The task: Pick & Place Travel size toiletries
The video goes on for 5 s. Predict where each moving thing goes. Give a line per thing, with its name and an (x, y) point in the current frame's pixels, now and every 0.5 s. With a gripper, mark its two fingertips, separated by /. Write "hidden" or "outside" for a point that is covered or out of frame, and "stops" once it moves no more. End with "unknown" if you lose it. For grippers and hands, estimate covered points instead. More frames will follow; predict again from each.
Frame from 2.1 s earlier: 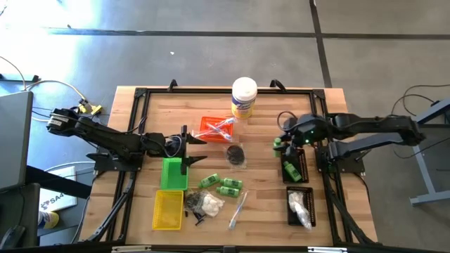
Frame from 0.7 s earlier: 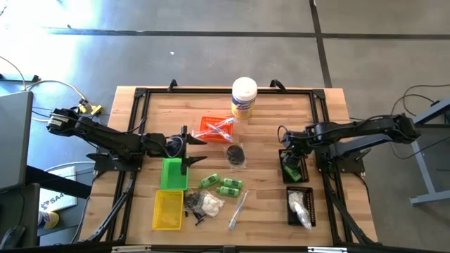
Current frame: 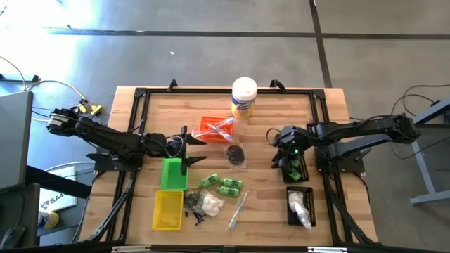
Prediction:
robot's left gripper: (207, 144)/(208, 157) (207, 144)/(208, 157) (207, 144)/(208, 157) (207, 145)/(208, 157) (208, 146)/(208, 157) (214, 160)/(214, 172) (210, 161)/(212, 174) (204, 171)/(206, 183) (208, 173)/(211, 184) stops
robot's right gripper: (272, 167)/(273, 162) (255, 150)/(255, 144) (250, 149)/(251, 144) (249, 152)/(249, 146) (245, 143)/(246, 137) (245, 143)/(246, 136) (246, 146)/(246, 140) stops

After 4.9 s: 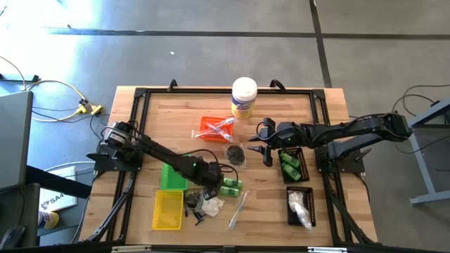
small green bottle: hidden hidden hidden hidden (212, 174) (213, 159) (217, 158) stops
robot's left gripper: (207, 176)/(211, 186) (207, 177)/(211, 187) (207, 178)/(210, 185) (208, 177)/(210, 185) (212, 172)/(214, 180) (217, 150)/(219, 159) (220, 153)/(222, 161) (223, 156)/(224, 164) stops
robot's right gripper: (248, 147)/(249, 141) (248, 147)/(249, 141) (248, 147)/(249, 141) (248, 147)/(249, 141) (253, 148)/(253, 141) (265, 149)/(263, 142) (261, 151)/(259, 144) (246, 164)/(244, 157) (231, 162)/(230, 155) (231, 165)/(228, 153) (225, 166)/(223, 151)

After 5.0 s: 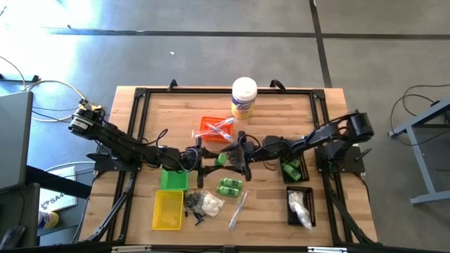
small green bottle: (220, 160) (220, 160) (220, 160) (220, 160) (220, 160) (221, 159) (231, 156) (253, 154) (276, 151) (287, 156) (290, 165)
robot's left gripper: (223, 158)/(224, 167) (223, 157)/(224, 166) (223, 157)/(224, 166) (223, 157)/(224, 166) (223, 158)/(224, 166) (223, 153)/(224, 164) (217, 150)/(218, 161) stops
robot's right gripper: (224, 167)/(222, 151) (221, 169)/(218, 153) (221, 167)/(218, 155) (220, 165)/(219, 156) (220, 164)/(219, 156) (220, 163)/(219, 155) (223, 160)/(222, 152) (248, 153)/(248, 146) (278, 148)/(281, 143) (286, 158)/(291, 154) (287, 164)/(292, 158)

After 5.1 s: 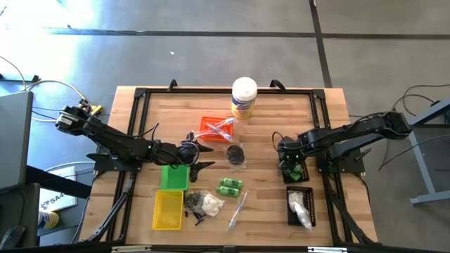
robot's left gripper: (214, 151)/(215, 162) (214, 151)/(215, 162) (214, 151)/(215, 162) (214, 153)/(215, 165) (216, 164)/(217, 175) (221, 170)/(222, 181) (223, 170)/(224, 181) (227, 171)/(228, 181) (229, 174)/(230, 184) (229, 174)/(229, 185) (228, 178)/(228, 188)
robot's right gripper: (286, 164)/(292, 158) (284, 166)/(289, 160) (266, 155)/(269, 148) (248, 152)/(248, 143) (248, 160)/(247, 151) (251, 161)/(250, 152) (266, 158)/(264, 149) stops

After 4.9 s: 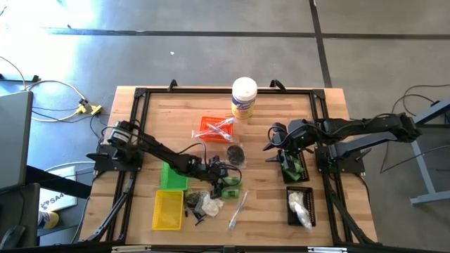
small green bottle: (231, 182) (231, 182) (231, 182) (232, 181) (232, 181) (232, 181) (231, 181) (230, 178) (229, 162) (227, 147) (231, 150)
robot's left gripper: (228, 178)/(228, 188) (228, 178)/(228, 188) (228, 177)/(229, 187) (229, 178)/(229, 185) (229, 178)/(229, 186) (228, 178)/(229, 186) (227, 178)/(227, 186) (228, 173)/(228, 182) (226, 158)/(226, 167) (221, 138)/(222, 148) (228, 146)/(229, 155)

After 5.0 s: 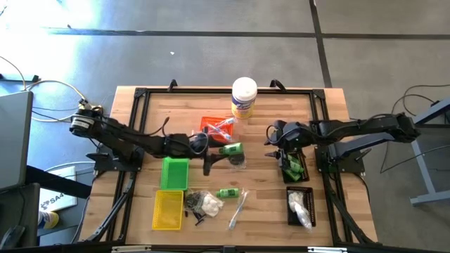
robot's right gripper: (265, 155)/(265, 146) (255, 143)/(255, 134) (251, 152)/(250, 143) (239, 156)/(238, 146) (231, 160)/(230, 143) (229, 161)/(227, 145) (229, 161)/(228, 145) (228, 157)/(228, 141) (229, 161)/(228, 145) (231, 158)/(231, 142) (230, 161)/(228, 144)

